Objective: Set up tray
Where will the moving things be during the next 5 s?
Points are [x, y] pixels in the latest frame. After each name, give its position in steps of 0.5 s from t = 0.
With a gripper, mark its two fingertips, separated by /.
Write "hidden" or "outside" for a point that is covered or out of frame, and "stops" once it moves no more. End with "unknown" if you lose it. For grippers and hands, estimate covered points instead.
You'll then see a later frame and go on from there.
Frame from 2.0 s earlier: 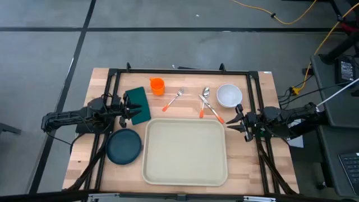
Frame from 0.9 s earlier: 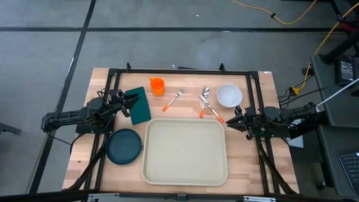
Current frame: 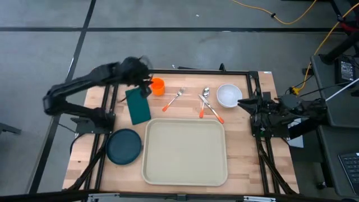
orange cup: [157, 86] [157, 86] [157, 86] [157, 86] [155, 82] [151, 71] [148, 69] [150, 99] [156, 120] [158, 126] [158, 127]
robot's left gripper: [153, 79]/[155, 83] [156, 81]/[159, 88] [158, 84]/[160, 91] [159, 88]/[161, 93] [163, 90]/[164, 90] [151, 57]/[151, 57] [148, 83]/[148, 83] [144, 117]/[144, 117] [158, 126]/[158, 126] [158, 132]/[158, 132] [160, 134]/[160, 135]
robot's right gripper: [237, 104]/[237, 101] [237, 107]/[237, 104] [236, 108]/[236, 105] [236, 108]/[236, 105] [236, 108]/[236, 105] [236, 108]/[236, 105] [236, 107]/[236, 104] [236, 108]/[236, 106] [236, 108]/[236, 106] [236, 115]/[236, 112] [236, 115]/[236, 113]

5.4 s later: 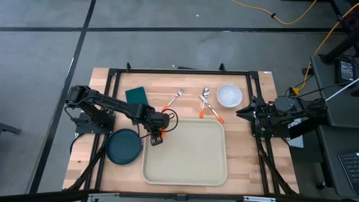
dark teal plate: [123, 146] [123, 146] [123, 146] [123, 146] [123, 146] [123, 146] [123, 145] [134, 134] [147, 122] [155, 123] [155, 146]
robot's left gripper: [160, 131]/[161, 136] [166, 115]/[168, 122] [146, 112]/[146, 119] [134, 145]/[134, 152] [133, 158]/[137, 164] [132, 157]/[138, 163] [130, 156]/[134, 160] [133, 157]/[134, 157] [140, 142]/[140, 142] [162, 143]/[162, 143] [157, 163]/[157, 163]

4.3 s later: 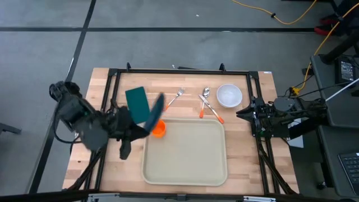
dark teal plate: [154, 114] [155, 137] [155, 156] [155, 158] [157, 160] [159, 161] [162, 163] stops
robot's left gripper: [152, 135]/[152, 135] [166, 156]/[166, 156] [155, 173]/[155, 173] [155, 180]/[155, 180] [162, 174]/[162, 174] [165, 179]/[165, 179] [163, 180]/[163, 184] [161, 164]/[161, 173] [168, 120]/[171, 127] [164, 107]/[167, 114] [164, 105]/[167, 112]
robot's right gripper: [236, 116]/[236, 113] [236, 116]/[236, 113] [236, 116]/[236, 113] [237, 119]/[236, 117] [237, 120]/[236, 117] [237, 120]/[236, 117] [237, 120]/[236, 117] [238, 118]/[237, 115] [238, 96]/[239, 93] [233, 94]/[239, 85] [226, 97]/[232, 89]

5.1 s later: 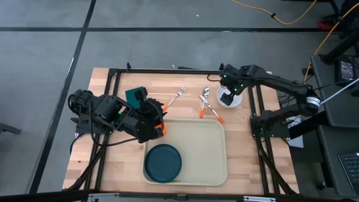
white bowl: [229, 95] [229, 95] [230, 95] [230, 93] [233, 86] [232, 82] [215, 100] [200, 119] [186, 138] [186, 140] [189, 136]
robot's left gripper: [164, 105]/[166, 112] [163, 102]/[166, 109] [163, 102]/[166, 109] [163, 102]/[166, 109] [163, 102]/[165, 109] [163, 98]/[165, 105] [161, 92]/[165, 98] [148, 76]/[152, 83] [156, 99]/[156, 107] [168, 122]/[164, 132] [182, 127]/[176, 138]
robot's right gripper: [224, 100]/[230, 92] [222, 106]/[229, 99] [221, 105]/[225, 100] [223, 105]/[223, 105] [228, 92]/[228, 92] [234, 95]/[234, 94] [224, 114]/[224, 114] [201, 156]/[201, 155] [189, 158]/[189, 157] [194, 152]/[194, 152] [196, 150]/[196, 150]

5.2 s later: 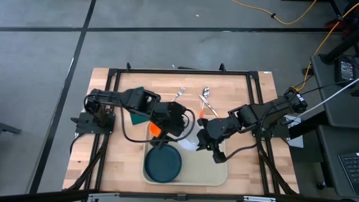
white bowl: [190, 135] [183, 139] [175, 143] [168, 146] [165, 156] [164, 161] stops
robot's left gripper: [183, 133]/[177, 142] [179, 142]/[179, 142] [172, 143]/[172, 143] [158, 161]/[158, 161] [165, 175]/[165, 175] [165, 175]/[165, 176] [165, 172]/[166, 177] [170, 142]/[171, 148] [139, 77]/[141, 82] [128, 67]/[132, 72] [130, 65]/[133, 70]
robot's right gripper: [197, 150]/[197, 150] [198, 149]/[198, 149] [201, 144]/[199, 139] [207, 112]/[207, 108] [210, 99]/[212, 95] [218, 97]/[220, 93] [222, 94]/[223, 90] [222, 94]/[223, 89] [222, 86]/[224, 81] [221, 73]/[223, 69] [221, 72]/[223, 69]

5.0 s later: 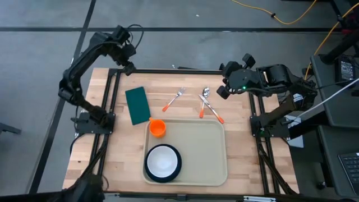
robot's left gripper: [130, 65]/[133, 70] [125, 77]/[129, 80] [129, 84]/[133, 86] [129, 89]/[133, 92] [129, 89]/[133, 92] [133, 93]/[136, 96] [135, 94]/[137, 96] [131, 90]/[133, 92] [126, 90]/[129, 93] [126, 92]/[130, 95] [130, 92]/[133, 95]

